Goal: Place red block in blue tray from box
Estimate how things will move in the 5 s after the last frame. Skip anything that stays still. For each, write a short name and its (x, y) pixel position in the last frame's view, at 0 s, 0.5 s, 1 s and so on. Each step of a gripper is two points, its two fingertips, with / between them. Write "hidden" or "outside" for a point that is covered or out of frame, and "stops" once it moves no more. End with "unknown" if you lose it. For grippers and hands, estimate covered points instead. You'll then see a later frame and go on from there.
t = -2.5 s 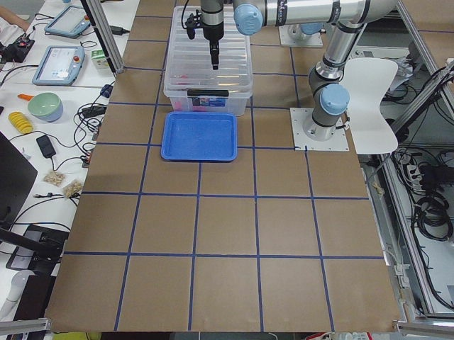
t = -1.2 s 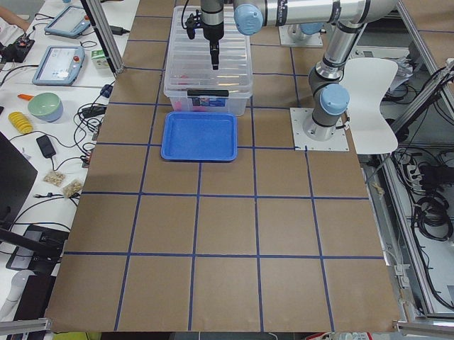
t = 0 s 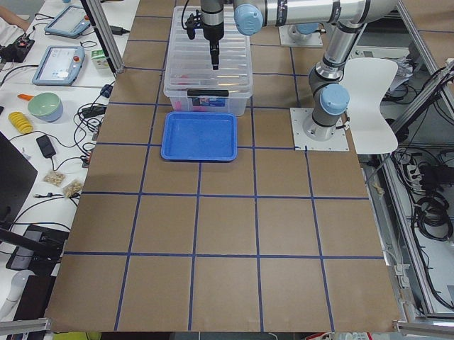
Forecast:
clear plastic box lid: (209, 48) (209, 48) (209, 48) (209, 48) (209, 48) (209, 43) (210, 37) (210, 31) (211, 26) (211, 23) (211, 20)
robot's left gripper: (216, 70)/(216, 56) (216, 70)/(216, 56) (216, 70)/(216, 56) (215, 70)/(215, 56) (215, 71)/(215, 56) (214, 73)/(214, 59) (214, 74)/(214, 59) (214, 75)/(213, 60) (214, 75)/(213, 60) (216, 76)/(215, 67) (220, 79)/(220, 72)
robot's right gripper: outside outside (216, 7)/outside (216, 9)/(215, 0) (215, 11)/(215, 2) (215, 11)/(214, 3) (214, 8)/outside (215, 4)/outside outside outside outside

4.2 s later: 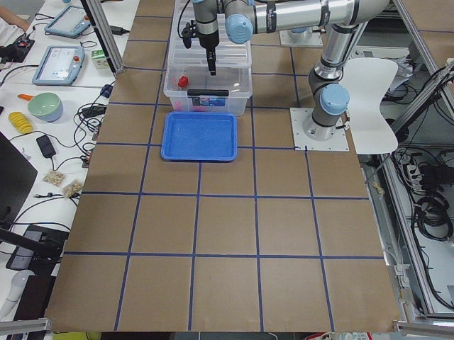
robot's left gripper: (214, 75)/(214, 61) (218, 78)/(217, 70) (220, 79)/(220, 72) (220, 85)/(219, 78) (219, 90)/(219, 83) (216, 94)/(216, 87) (215, 97)/(215, 90) (216, 99)/(216, 90) (216, 100)/(216, 92) (215, 97)/(216, 92) (211, 88)/(211, 83)

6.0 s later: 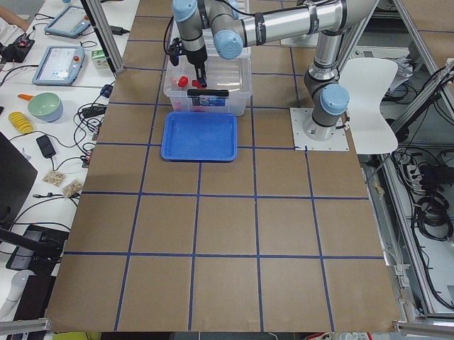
clear plastic box lid: (211, 16) (211, 16) (211, 16) (211, 16) (211, 16) (211, 16) (211, 16) (211, 19) (211, 22) (210, 29) (209, 42)
red block: (199, 84) (199, 104) (199, 124) (199, 132) (200, 137) stops
robot's left gripper: (205, 88)/(205, 82) (205, 115)/(205, 108) (203, 129)/(203, 123) (204, 139)/(204, 132) (204, 142)/(204, 135) (202, 141)/(203, 125) (200, 115)/(202, 98) (207, 78)/(209, 63) (217, 61)/(218, 47) stops
robot's right gripper: outside outside outside outside outside outside outside outside outside (219, 0)/outside (216, 9)/(217, 0)

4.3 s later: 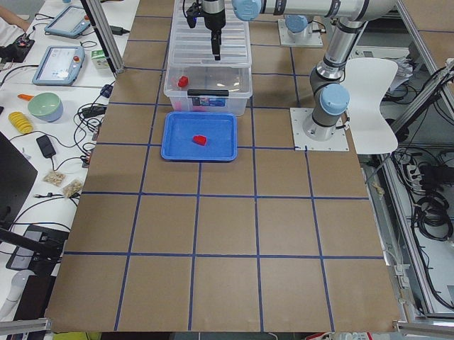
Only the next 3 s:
clear plastic box lid: (211, 24) (210, 37) (209, 46) (209, 49) stops
robot's right gripper: outside (217, 5)/outside (215, 11)/(216, 3) (214, 13)/(215, 4) outside outside outside

